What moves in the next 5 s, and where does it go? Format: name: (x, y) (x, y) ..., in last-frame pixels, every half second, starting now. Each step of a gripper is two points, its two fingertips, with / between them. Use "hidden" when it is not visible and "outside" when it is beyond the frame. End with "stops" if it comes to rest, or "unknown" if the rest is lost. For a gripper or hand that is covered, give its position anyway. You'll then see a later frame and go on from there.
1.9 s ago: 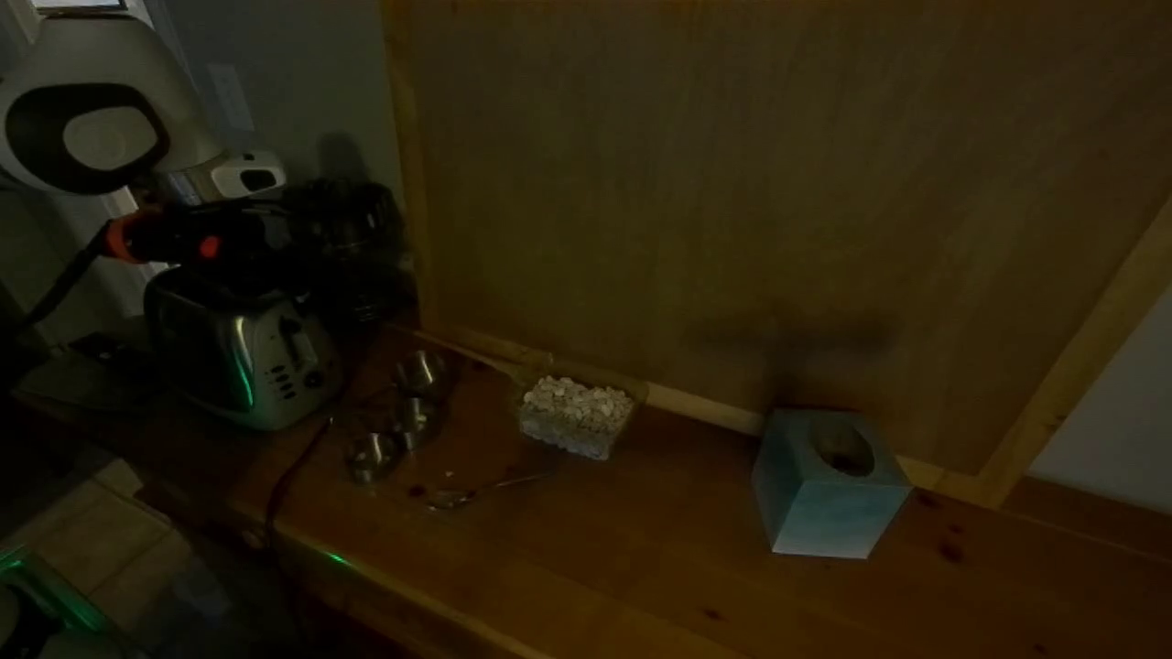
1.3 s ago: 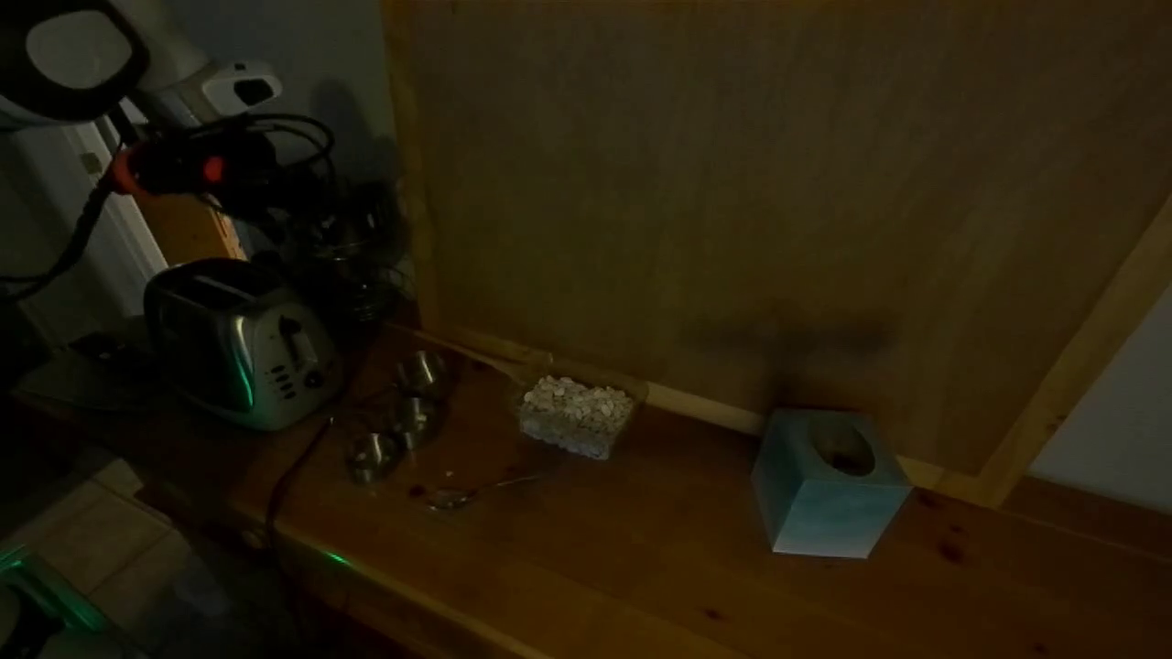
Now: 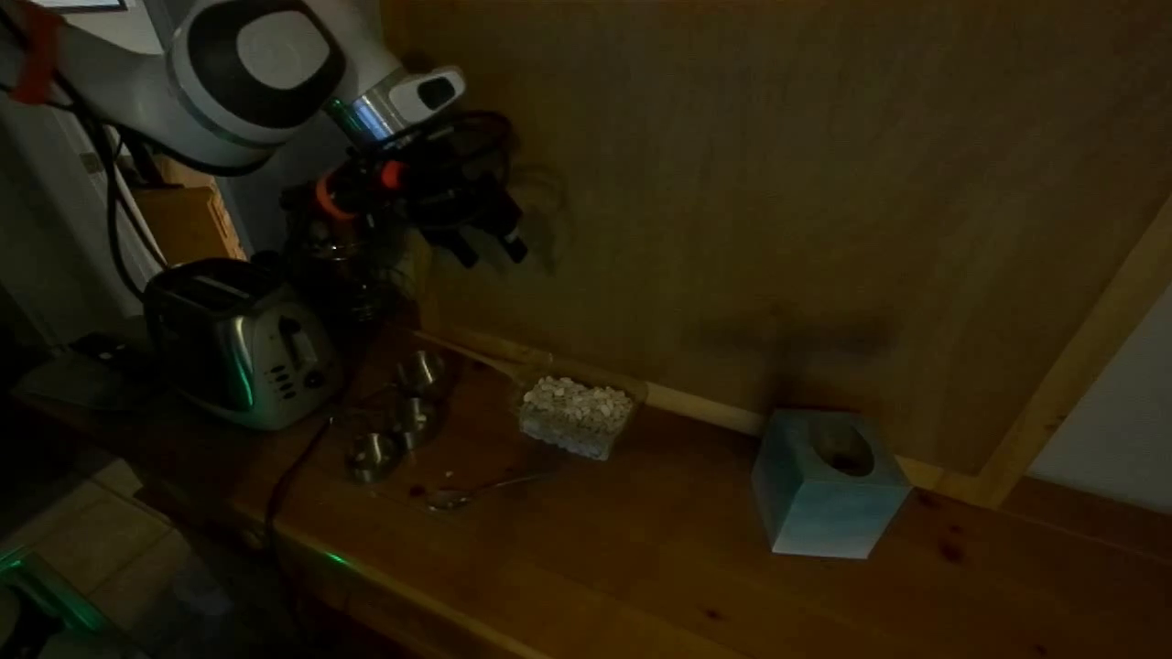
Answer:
gripper: (520, 255)/(476, 262) (560, 292)/(509, 298) (568, 316)/(515, 317) (550, 381)/(492, 366) (550, 392)/(494, 374) (588, 384)/(536, 369) (612, 400)/(577, 390) (623, 408)/(587, 397) (610, 400)/(603, 398) (610, 398)/(607, 397) (608, 385)/(605, 384)

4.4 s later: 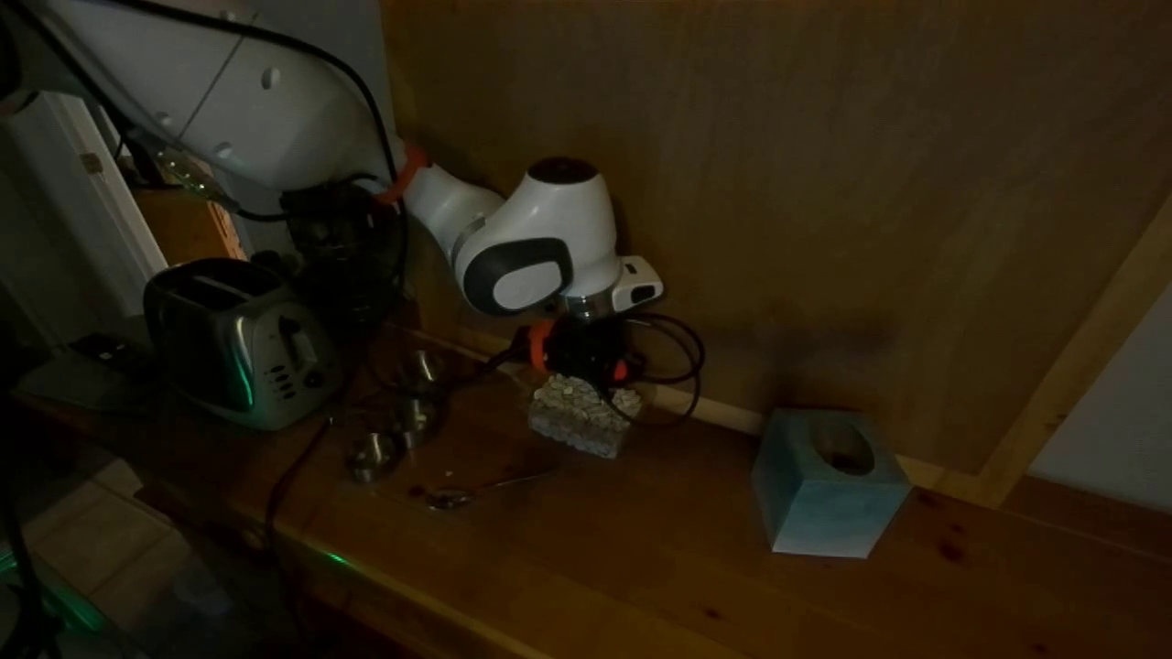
pinch of white beans: hidden hidden hidden hidden (527, 463) (464, 496) (438, 500) hidden hidden hidden hidden
gripper: (609, 398)/(606, 398) (611, 386)/(608, 385) (587, 402)/(585, 401) (584, 404)/(581, 403) (535, 462)/(533, 460) (472, 497)/(470, 495) (450, 499)/(449, 496) (450, 492)/(448, 490) (449, 493)/(447, 491) (454, 496)/(453, 493) (458, 499)/(456, 497)

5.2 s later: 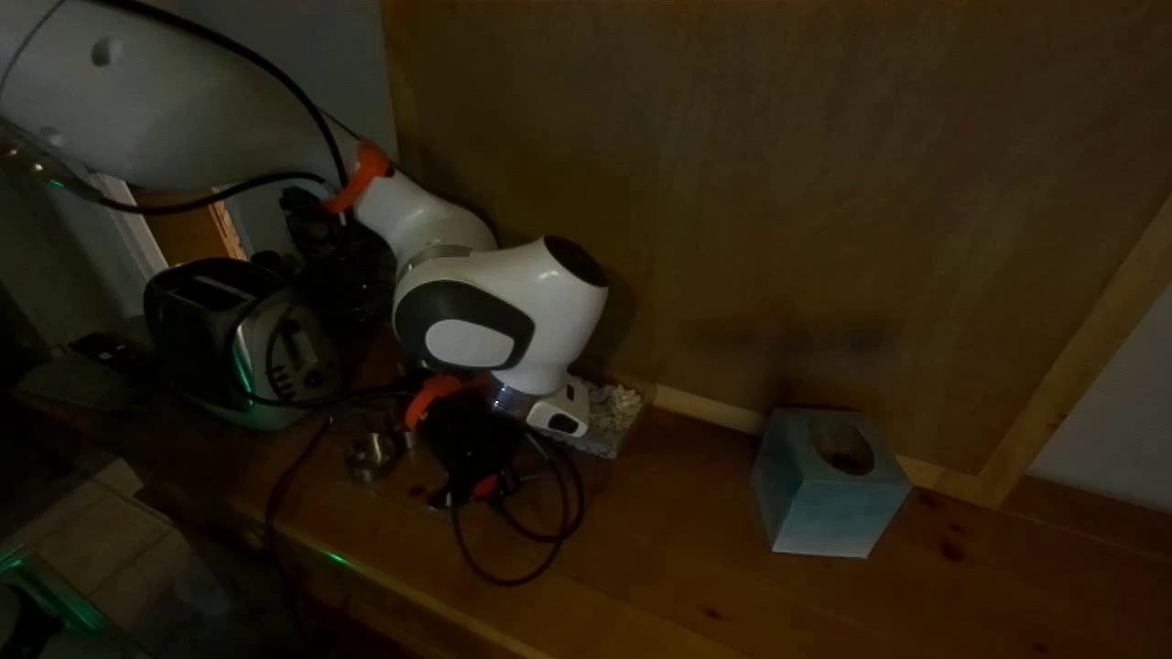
metal spoon: (487, 489) (487, 489) (487, 489) (487, 489) (487, 489) (488, 490) (493, 497) (485, 494) (468, 484) (452, 475) (437, 466)
pinch of white beans: hidden (454, 498) (456, 498) (456, 498) (456, 498) (458, 500) (467, 510) (460, 508) (442, 498) (424, 488) (410, 480)
gripper: (461, 503)/(454, 493) (477, 512)/(449, 475) (508, 506)/(468, 457) (515, 499)/(484, 463) (517, 498)/(490, 466) (515, 490)/(507, 480) (515, 487)/(511, 483) (512, 485)/(509, 480) (502, 471)/(499, 467) (475, 461)/(472, 457) (468, 462)/(465, 458)

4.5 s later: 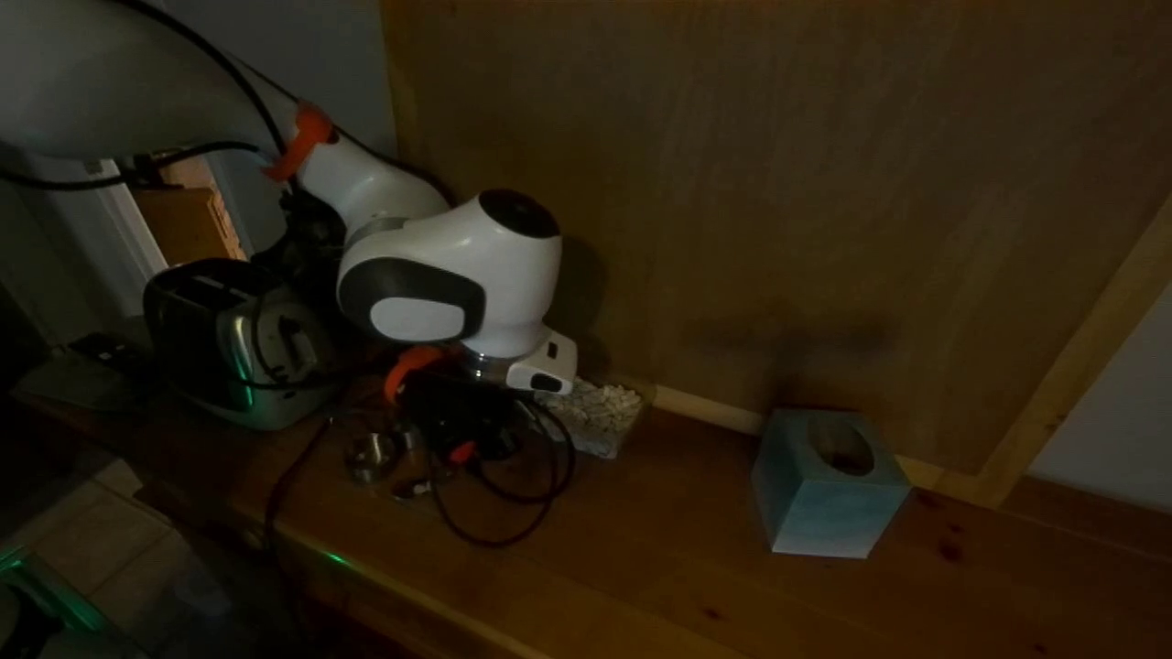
metal spoon: (451, 474) (436, 466) (422, 457) (412, 439) (401, 419) (398, 414) (397, 401) (397, 387) (398, 377) (403, 369) (413, 365)
pinch of white beans: (423, 487) (409, 479) (396, 472) (384, 452) (374, 432) (374, 430) (374, 417) (375, 404) (377, 391) (387, 385) (404, 384)
gripper: (475, 461)/(471, 457) (467, 462)/(463, 457) (445, 452)/(442, 447) (431, 428)/(427, 424) (415, 406)/(411, 403) (409, 400)/(404, 397) (411, 396)/(406, 393) (404, 374)/(398, 372) (397, 355)/(392, 353) (399, 347)/(393, 346) (412, 341)/(407, 339)

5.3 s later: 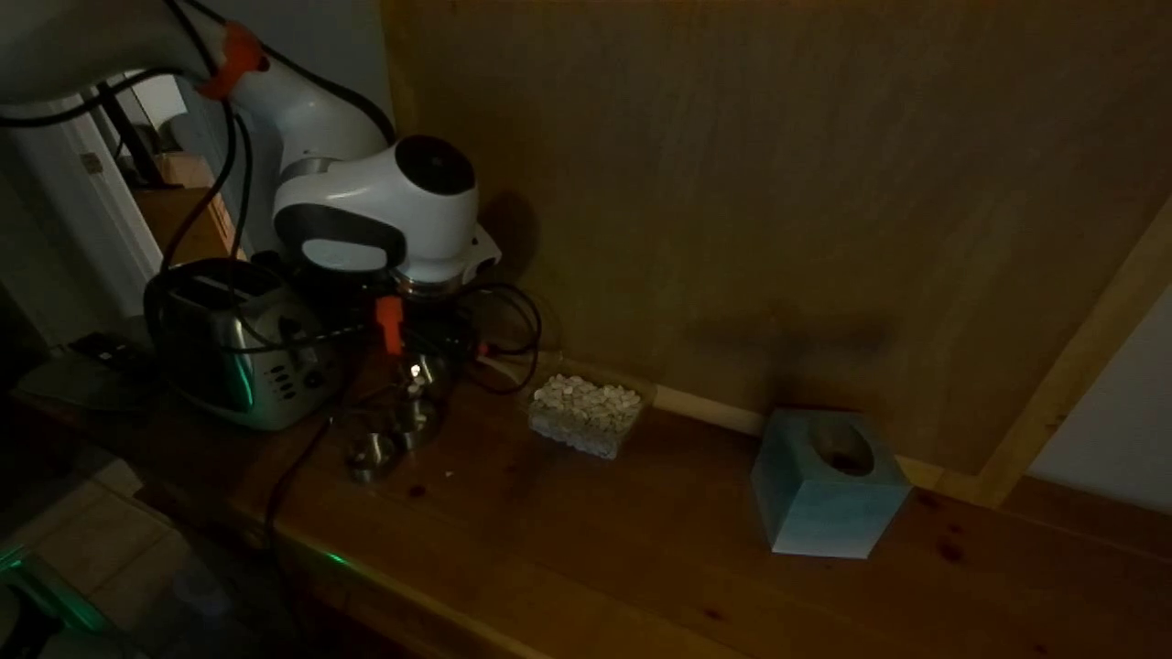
metal spoon: (421, 366) (419, 370) (414, 374) (409, 379) (407, 383) stops

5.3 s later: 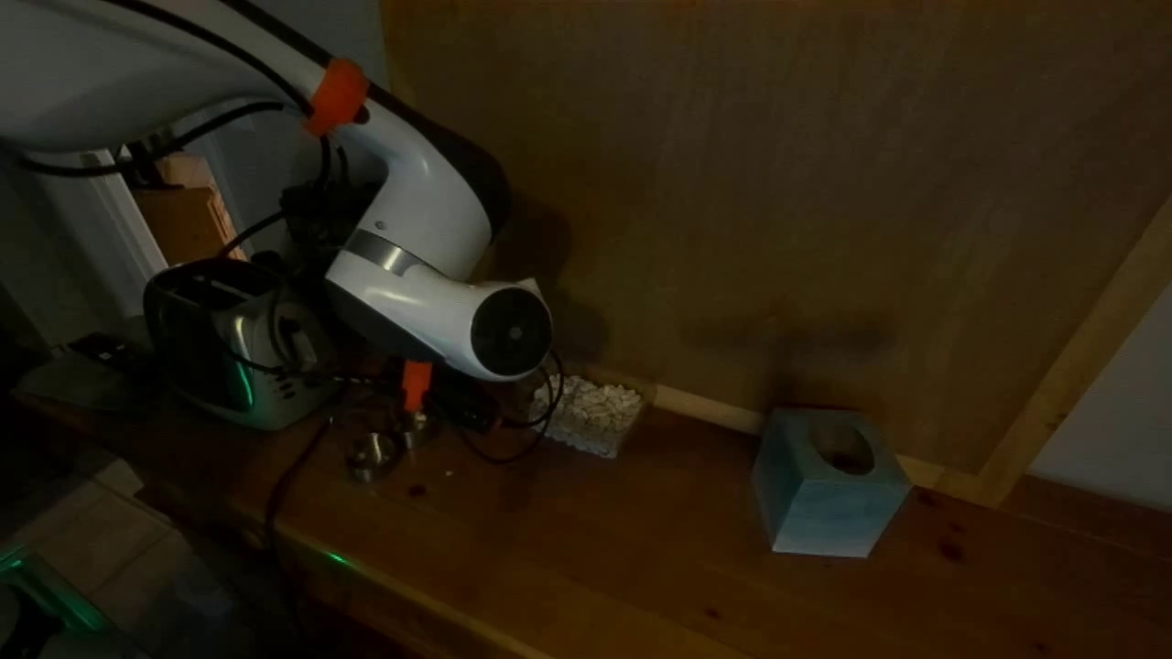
metal spoon: (405, 392) (403, 393) (403, 399) (403, 405) (405, 404) (409, 406) (412, 417) stops
gripper: (442, 331)/(437, 329) (432, 327)/(427, 324) (435, 332)/(430, 329) (425, 343)/(420, 341) (430, 343)/(425, 340) (440, 343)/(436, 340) (446, 354)/(442, 351) (431, 351)/(427, 348) (435, 355)/(431, 351) (416, 342)/(412, 339) (426, 352)/(422, 349)

